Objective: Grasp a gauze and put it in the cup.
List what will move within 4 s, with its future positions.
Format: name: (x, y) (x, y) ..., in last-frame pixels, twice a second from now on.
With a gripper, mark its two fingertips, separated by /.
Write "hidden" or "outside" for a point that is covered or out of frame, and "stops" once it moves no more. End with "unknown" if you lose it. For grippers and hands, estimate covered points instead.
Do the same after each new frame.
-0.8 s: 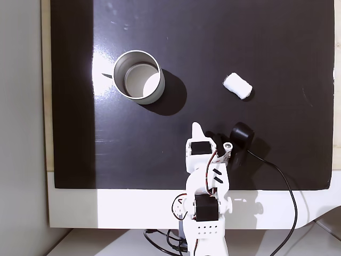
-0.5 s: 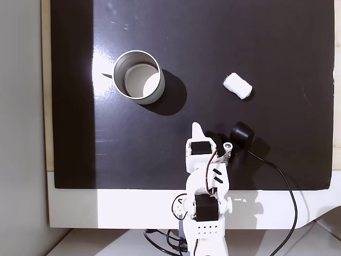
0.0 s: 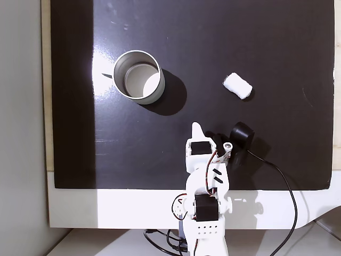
white gauze roll: (238, 86) (238, 86) (238, 86) (238, 86) (238, 86) (237, 89) (225, 84) (189, 77) hidden
gripper: (198, 124)/(198, 124) (201, 125)/(201, 125) (222, 105)/(225, 97) (228, 100)/(238, 80) (234, 96)/(245, 76) (235, 96)/(239, 88) (234, 91)/(236, 87) (191, 78)/(192, 72) (139, 69)/(138, 63)

